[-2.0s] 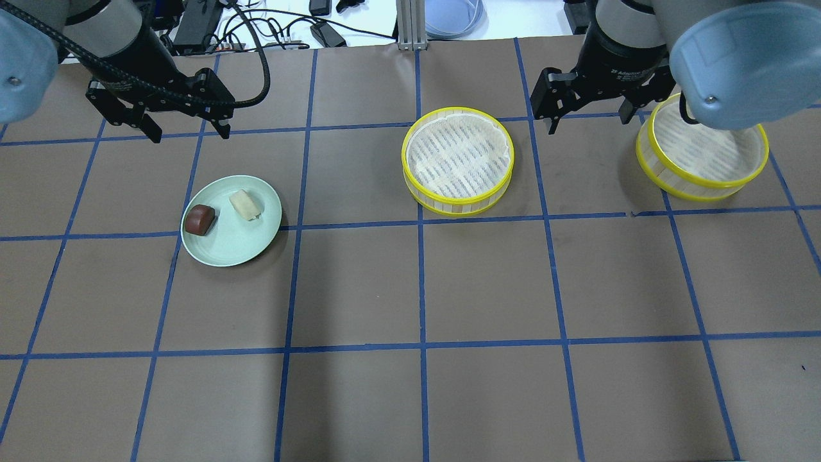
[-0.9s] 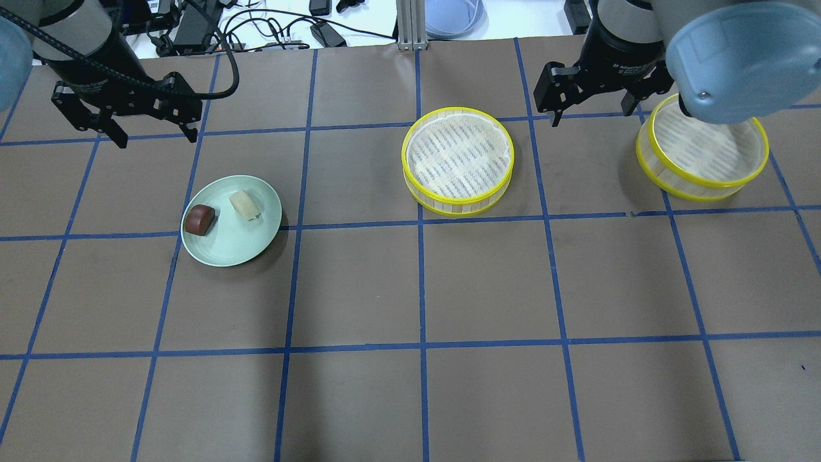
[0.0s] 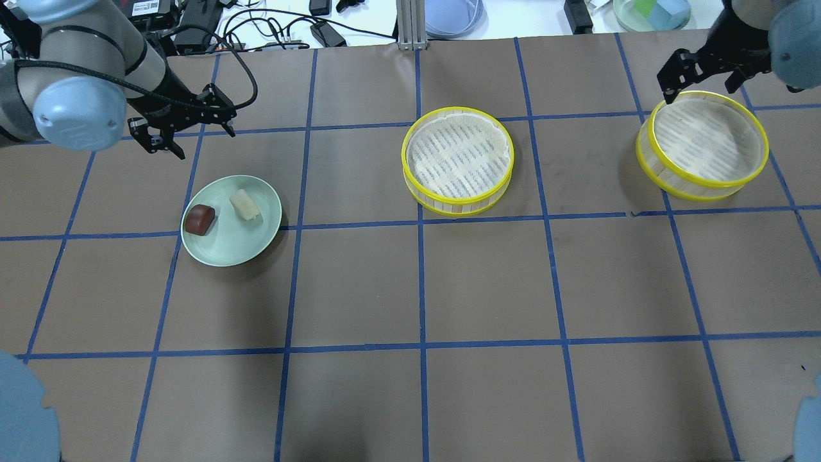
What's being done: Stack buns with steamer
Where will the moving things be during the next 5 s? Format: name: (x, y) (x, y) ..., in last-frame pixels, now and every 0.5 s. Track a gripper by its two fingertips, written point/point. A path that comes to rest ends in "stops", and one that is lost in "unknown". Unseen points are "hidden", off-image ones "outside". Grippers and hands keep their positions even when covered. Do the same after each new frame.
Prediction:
white bun: (244, 204) (244, 204) (244, 204) (254, 197) (309, 160) (365, 123) (423, 115) (437, 149) (425, 156) (465, 160) (473, 158)
yellow-rimmed steamer basket: (702, 146) (702, 146) (702, 146) (703, 146) (708, 145) (713, 144) (721, 141) (718, 131) (697, 115) (661, 110) (601, 97)
robot's left gripper: (184, 154)/(230, 134) (214, 186)/(254, 164) (227, 207)/(260, 189) (239, 199)/(249, 194) (248, 139)/(252, 136) (337, 89)/(340, 86) (418, 114)/(420, 111) (441, 158)/(450, 146) (416, 150)/(445, 118) (398, 142)/(430, 108) (278, 119)/(318, 95)
robot's right gripper: (668, 99)/(725, 90) (721, 103)/(772, 94) (743, 122)/(787, 115) (742, 137)/(781, 131) (746, 139)/(771, 135) (757, 138)/(761, 138) (774, 126)/(778, 125) (781, 119)/(785, 118) (758, 101)/(763, 100) (731, 97)/(736, 97) (657, 87)/(662, 86)

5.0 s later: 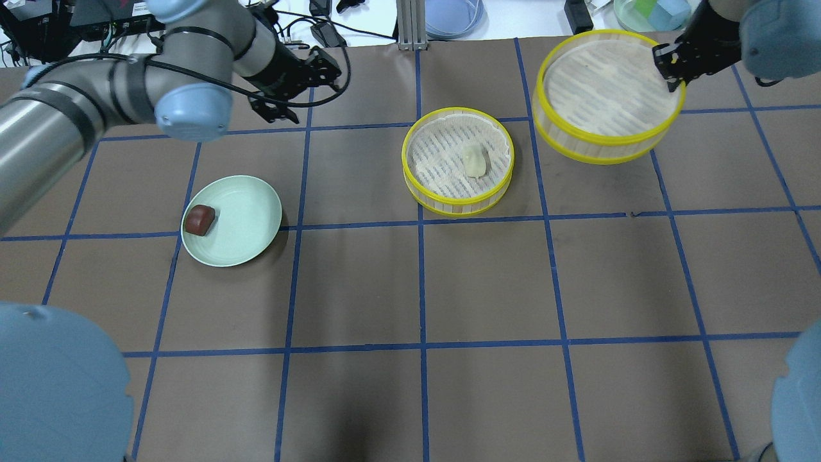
brown bun: (199, 219) (199, 219) (199, 219) (199, 219) (202, 223) (195, 206) (186, 182) (188, 156) (228, 122) (301, 105) (368, 103)
yellow-rimmed steamer basket: (608, 96) (517, 110) (471, 125) (459, 137) (453, 138) (458, 137) stops
robot's left gripper: (292, 119)/(331, 93) (150, 136)/(199, 134) (168, 181)/(211, 184) (182, 197)/(222, 201) (196, 212)/(215, 214) (196, 201)/(200, 201) (181, 169)/(184, 169) (181, 149)/(184, 149) (222, 111)/(225, 111) (292, 92)/(295, 91) (362, 91)/(365, 89)
robot's right gripper: (667, 87)/(672, 86) (559, 104)/(565, 104) (529, 130)/(534, 130) (515, 145)/(520, 146) (510, 145)/(515, 145) (516, 140)/(520, 141) (516, 144)/(520, 144) (516, 146)/(520, 146) (509, 144)/(529, 147) (515, 121)/(565, 125) (575, 117)/(636, 118)

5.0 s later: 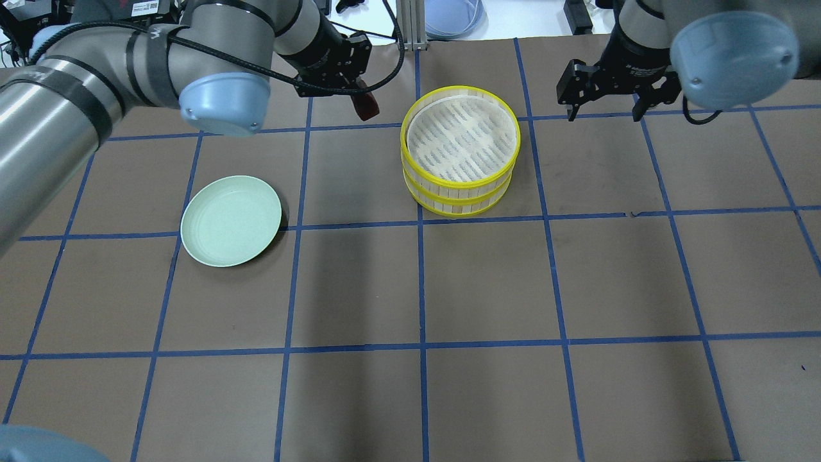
brown bun: (364, 103) (408, 109) (421, 128) (418, 137) stops
robot's left gripper: (356, 91)/(359, 89) (404, 98)/(407, 96) (414, 120)/(417, 118) (405, 133)/(425, 116) (347, 127)/(389, 98) (229, 116)/(281, 97) (153, 138)/(216, 129) (156, 146)/(221, 137) (168, 144)/(231, 140) (160, 144)/(224, 142) (142, 142)/(210, 142)
robot's right gripper: (572, 116)/(632, 117) (582, 124)/(650, 124) (563, 125)/(633, 122) (558, 128)/(628, 126) (559, 127)/(629, 124) (559, 117)/(629, 115) (558, 115)/(628, 112) (557, 117)/(627, 115) (556, 124)/(625, 121) stops

